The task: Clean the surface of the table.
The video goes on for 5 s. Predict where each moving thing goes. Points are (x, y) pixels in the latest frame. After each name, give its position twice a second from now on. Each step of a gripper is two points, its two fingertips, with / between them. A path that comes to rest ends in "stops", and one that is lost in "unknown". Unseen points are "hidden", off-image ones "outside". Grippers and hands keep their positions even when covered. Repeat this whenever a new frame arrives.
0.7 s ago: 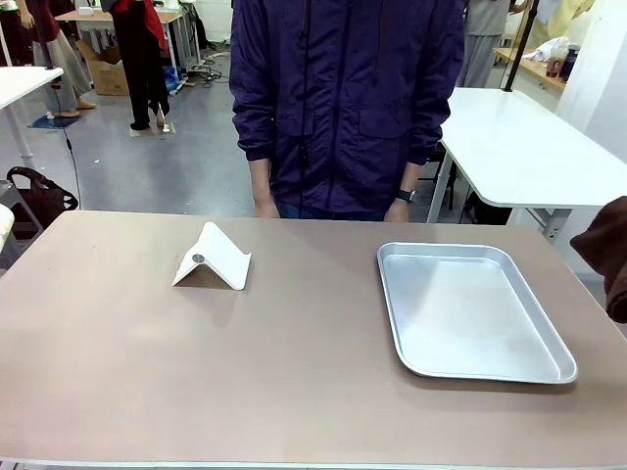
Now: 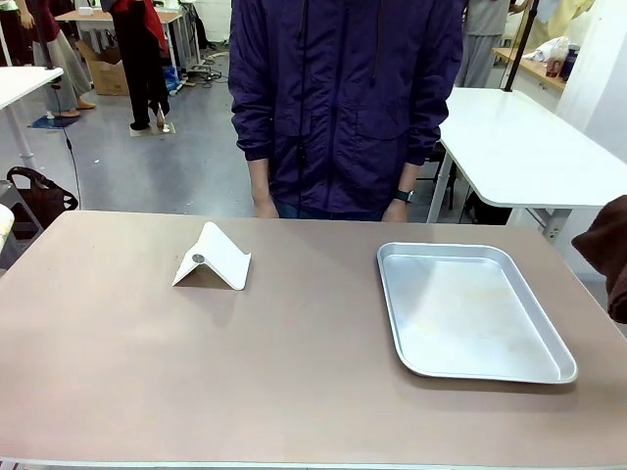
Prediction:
pink lint roller with black handle: (2, 227) (3, 226) (13, 217) (74, 189) (208, 207) (223, 241) (226, 243) (219, 239) (218, 243) (222, 248) (221, 248)
brown cloth: (610, 255) (610, 250) (590, 236) (486, 204) (371, 253) (341, 292) (345, 290) (343, 284) (341, 286) (339, 289) (338, 291)
robot's left gripper: outside outside outside (16, 138)/(14, 153) (179, 178)/(171, 186) (206, 210)/(197, 215) (209, 216)/(201, 221) (205, 213)/(196, 218) (204, 218)/(195, 223) (214, 228)/(206, 233) (213, 226)/(204, 230)
robot's right gripper: outside outside (620, 203)/(625, 198) (482, 171)/(483, 166) (373, 230)/(372, 226) (339, 272)/(337, 269) (342, 270)/(340, 267) (342, 266)/(340, 263) (338, 265)/(335, 262) (336, 267)/(333, 264) (334, 271)/(332, 268)

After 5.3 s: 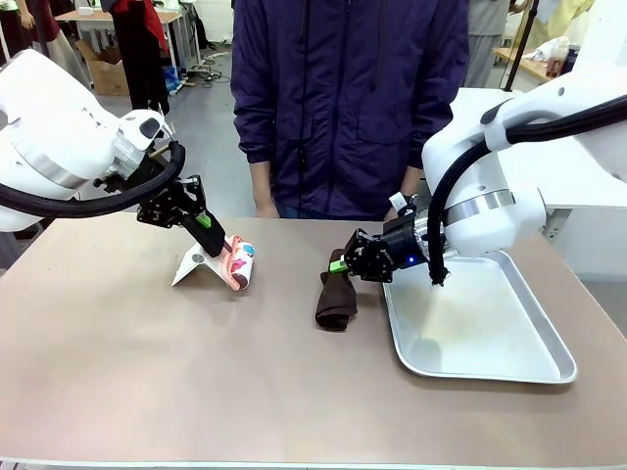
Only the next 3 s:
robot's left gripper: (209, 226)/(200, 231) (215, 218)/(182, 236) (209, 221)/(179, 237) (197, 211)/(161, 234) (154, 200)/(126, 234) (56, 200)/(57, 247) (58, 233)/(68, 278)
robot's right gripper: (334, 273)/(332, 270) (345, 282)/(327, 259) (347, 285)/(326, 259) (355, 287)/(330, 262) (387, 277)/(370, 244) (450, 264)/(457, 219) (478, 251)/(492, 205)

